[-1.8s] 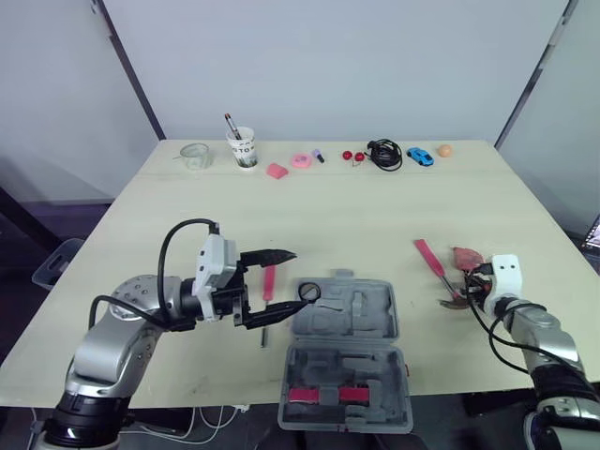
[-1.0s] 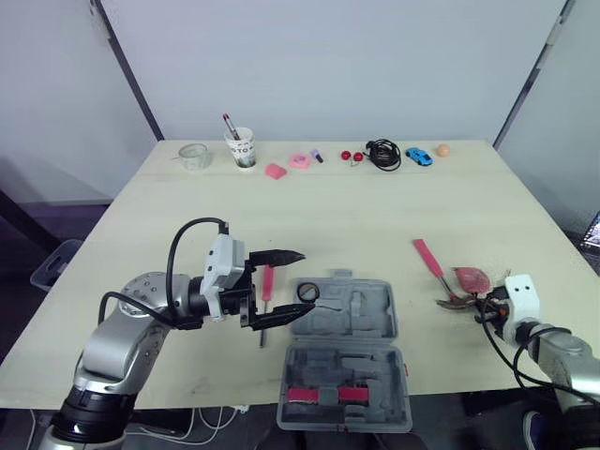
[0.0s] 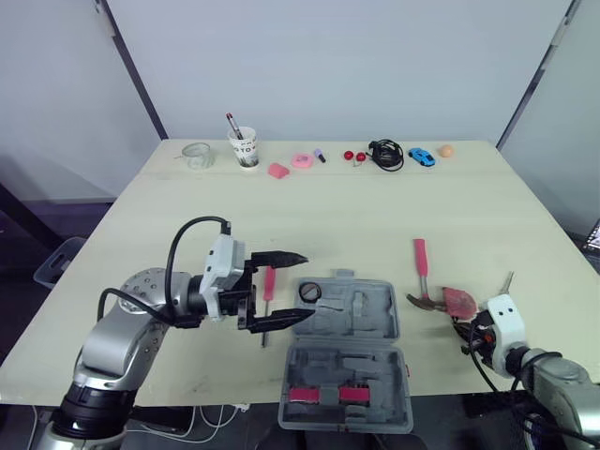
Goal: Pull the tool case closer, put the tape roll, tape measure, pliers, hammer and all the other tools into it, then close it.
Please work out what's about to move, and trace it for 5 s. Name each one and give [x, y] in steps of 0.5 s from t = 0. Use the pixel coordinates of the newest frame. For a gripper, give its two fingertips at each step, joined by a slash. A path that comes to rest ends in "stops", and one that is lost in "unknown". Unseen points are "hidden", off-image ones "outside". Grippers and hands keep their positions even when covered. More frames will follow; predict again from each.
pink tape measure: [459, 303] [462, 327] [458, 339] [461, 341] [461, 341] [462, 341] [461, 340] [463, 336] [465, 332] [467, 328] [423, 302]
left gripper: [308, 260]/[315, 311] [308, 268]/[310, 323] [308, 276]/[307, 334] [301, 295]/[294, 357] [296, 300]/[286, 364] [298, 298]/[289, 363] [298, 296]/[290, 360] [298, 293]/[290, 357] [299, 291]/[290, 354] [299, 288]/[291, 352] [288, 279]/[289, 337]
right gripper: [459, 320]/[453, 323] [458, 344]/[454, 348] [461, 361]/[457, 365] [471, 365]/[455, 387] [472, 340]/[461, 382] [459, 315]/[458, 360] [458, 321]/[462, 363] [459, 317]/[462, 358] [459, 314]/[462, 353] [459, 310]/[461, 348] [419, 286]/[418, 320]

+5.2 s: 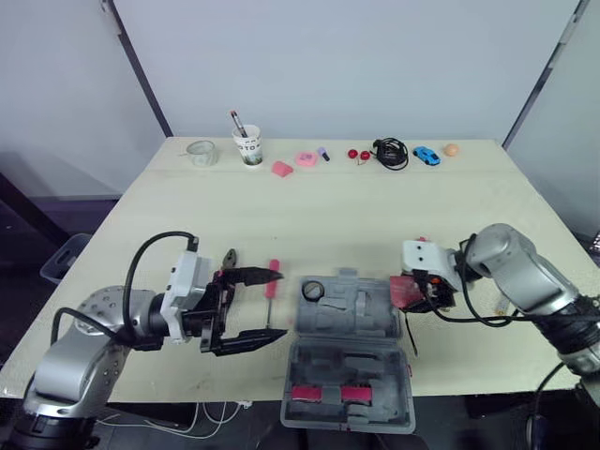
pink tape measure: [406, 292] [389, 295] [378, 298] [378, 298] [380, 296] [380, 295] [379, 295] [380, 295] [380, 295] [373, 292] [368, 292]
left gripper: [284, 276]/[288, 331] [270, 276]/[277, 328] stops
right gripper: [402, 276]/[401, 309] [384, 281]/[384, 313] [373, 284]/[374, 314] [370, 284]/[372, 314] [371, 277]/[375, 308] [378, 268]/[376, 297] [378, 265]/[369, 289] [379, 270]/[370, 291] [382, 278]/[375, 295] [378, 278]/[371, 294] [374, 280]/[369, 298]

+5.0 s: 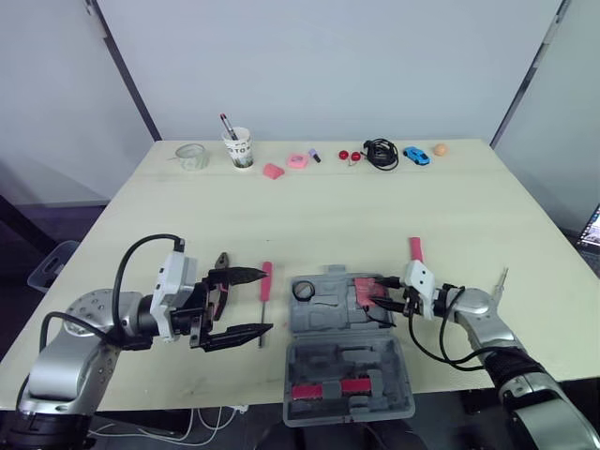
left gripper: [268, 274]/[274, 325] [267, 278]/[273, 328] [260, 281]/[269, 327] [212, 283]/[236, 311] [158, 320]/[191, 337] [143, 334]/[179, 346] [155, 315]/[193, 322] [187, 281]/[223, 283] [213, 282]/[240, 276] [217, 278]/[242, 280] [215, 272]/[237, 276]
right gripper: [374, 280]/[369, 298] [370, 279]/[367, 296] [375, 280]/[369, 298] [437, 272]/[426, 285] [524, 314]/[492, 328] [549, 331]/[516, 344] [507, 306]/[482, 328] [428, 258]/[415, 295] [397, 244]/[389, 286] [387, 244]/[381, 289] [384, 246]/[378, 291]

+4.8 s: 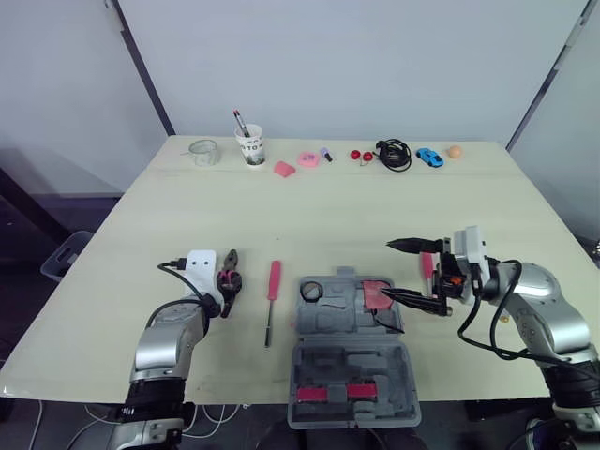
pink and black pliers: [224, 284] [217, 274] [262, 265] [319, 272] [332, 277] [334, 279] [336, 281] [345, 280] [367, 271] [350, 295] [345, 310]
left gripper: [217, 278]/[240, 279] [211, 263]/[233, 271] [262, 251]/[278, 267] [321, 259]/[327, 280] [337, 264]/[342, 285] [333, 262]/[337, 289] [325, 260]/[328, 294] [299, 266]/[302, 306] [267, 277]/[269, 322] [257, 277]/[255, 324] [260, 282]/[255, 329]
right gripper: [385, 244]/[380, 290] [382, 248]/[376, 294] [374, 250]/[367, 292] [371, 249]/[363, 288] [360, 256]/[355, 296] [358, 263]/[354, 295] [359, 269]/[356, 291] [368, 273]/[366, 288] [388, 267]/[387, 279] [369, 288]/[369, 301] [364, 303]/[364, 316]

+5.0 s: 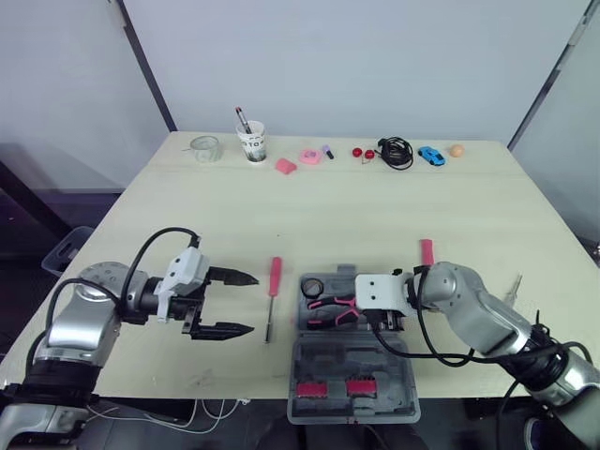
pink and black pliers: [345, 310] [337, 313] [337, 316] stops
left gripper: [260, 282]/[255, 329] [260, 286]/[255, 332] [258, 286]/[253, 332] [262, 286]/[258, 331] [264, 287]/[260, 332] [265, 289]/[262, 335] [266, 286]/[266, 330] [260, 270]/[273, 307] [227, 284]/[250, 310] [193, 320]/[221, 343] [170, 338]/[198, 362]
right gripper: [364, 303]/[364, 316] [357, 307]/[357, 319] [351, 302]/[353, 320] [332, 295]/[335, 301] [337, 300]/[339, 305] [337, 305]/[339, 309] [337, 305]/[338, 308] [348, 279]/[350, 283] [423, 267]/[418, 273] [503, 305]/[473, 323] [552, 343]/[518, 356]

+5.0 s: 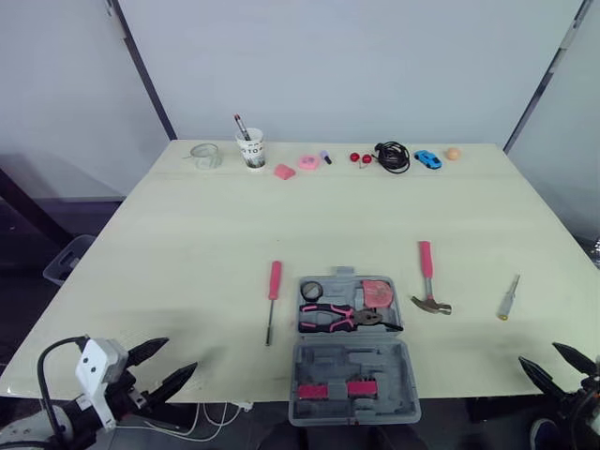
pink tape measure: [377, 294] [379, 294] [378, 294] [377, 294] [377, 293] [377, 293] [377, 293] [376, 290] [376, 288] [379, 284] [383, 280]
grey plastic tool case: [352, 350] [353, 350] [353, 349] [352, 349] [352, 349] [352, 349] [351, 347] [350, 344] [349, 341] [352, 336] [357, 330]
pink and black pliers: [338, 319] [340, 319] [340, 318] [339, 318] [338, 318] [338, 318] [338, 317] [338, 314] [338, 311] [341, 306] [346, 301]
left gripper: [170, 338]/[198, 362] [210, 316]/[231, 349] [238, 325]/[251, 347] [266, 335]/[271, 345] [285, 337]/[285, 341] [290, 338]/[290, 341] [295, 338]/[294, 341] [298, 333]/[297, 337] [301, 328]/[299, 332] [306, 323]/[303, 327] [312, 317]/[309, 321]
right gripper: [552, 343]/[518, 356] [492, 312]/[470, 340] [459, 320]/[445, 338] [425, 327]/[420, 337] [399, 335]/[399, 337] [393, 336]/[394, 338] [393, 335]/[394, 337] [392, 332]/[393, 335] [392, 329]/[393, 332] [394, 325]/[396, 328] [399, 319]/[400, 322]

